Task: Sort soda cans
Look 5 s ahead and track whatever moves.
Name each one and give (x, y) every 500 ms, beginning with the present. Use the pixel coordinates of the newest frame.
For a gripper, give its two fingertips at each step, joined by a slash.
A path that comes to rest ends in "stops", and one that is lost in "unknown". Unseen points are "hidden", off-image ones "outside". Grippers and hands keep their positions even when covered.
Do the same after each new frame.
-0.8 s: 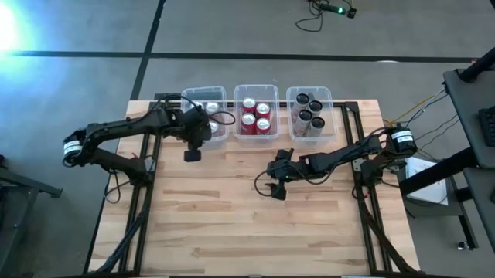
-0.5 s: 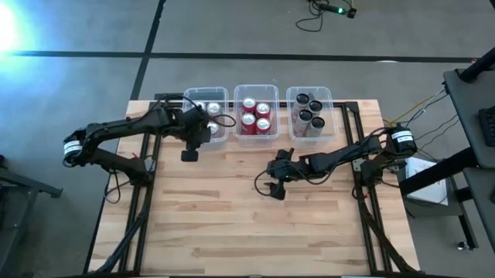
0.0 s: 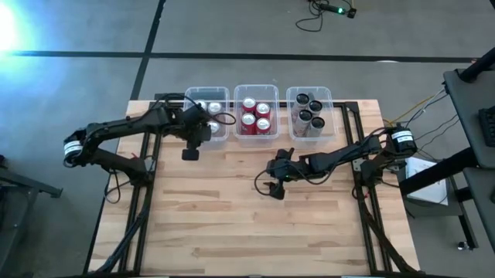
left gripper: (201, 143)/(201, 140) (202, 142)/(202, 138) (203, 144)/(203, 132) (213, 142)/(212, 128) (218, 154)/(219, 142) (216, 162)/(218, 150) (207, 161)/(209, 149) (203, 162)/(204, 151) (199, 164)/(200, 154) (196, 166)/(197, 156) (198, 167)/(198, 158)
right gripper: (263, 183)/(269, 168) (263, 183)/(269, 168) (263, 183)/(269, 168) (264, 174)/(266, 155) (280, 165)/(281, 149) (298, 163)/(300, 150) (315, 160)/(315, 147) (317, 160)/(317, 151) (316, 161)/(316, 156) (315, 162)/(315, 161) (316, 169)/(316, 167)

